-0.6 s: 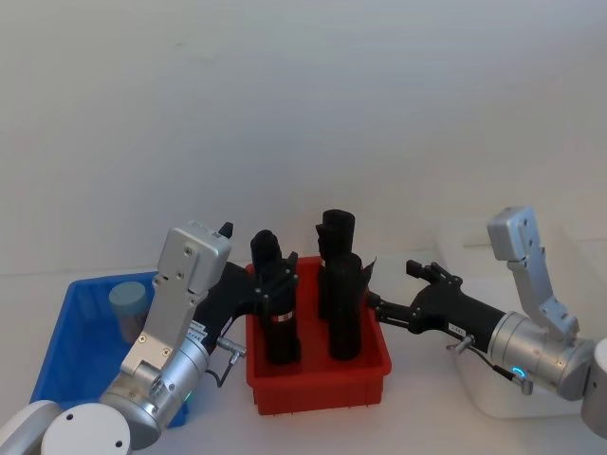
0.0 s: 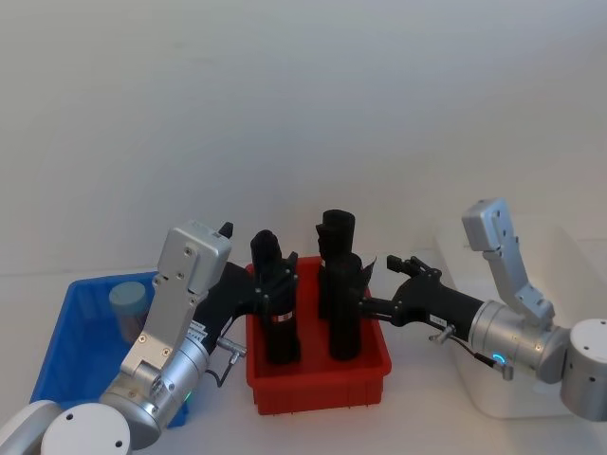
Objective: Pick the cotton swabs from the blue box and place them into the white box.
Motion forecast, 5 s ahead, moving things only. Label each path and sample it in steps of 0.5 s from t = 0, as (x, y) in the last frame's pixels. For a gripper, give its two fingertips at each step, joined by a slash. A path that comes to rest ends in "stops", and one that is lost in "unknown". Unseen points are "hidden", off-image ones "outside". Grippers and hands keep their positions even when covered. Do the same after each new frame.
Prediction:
black garbage bag roll: (345, 306) (345, 306) (345, 306) (344, 307) (341, 304) (348, 281) (371, 237) (411, 209) (462, 213) (498, 237) (503, 276)
robot's right gripper: (349, 293)/(386, 261) (340, 290)/(375, 258) (330, 288)/(364, 257) (320, 285)/(347, 259) (318, 279)/(336, 262) (323, 253)/(342, 237) (347, 207)/(369, 190) (391, 173)/(418, 157) (448, 175)/(478, 161) (481, 203)/(511, 191) (487, 230)/(517, 219)

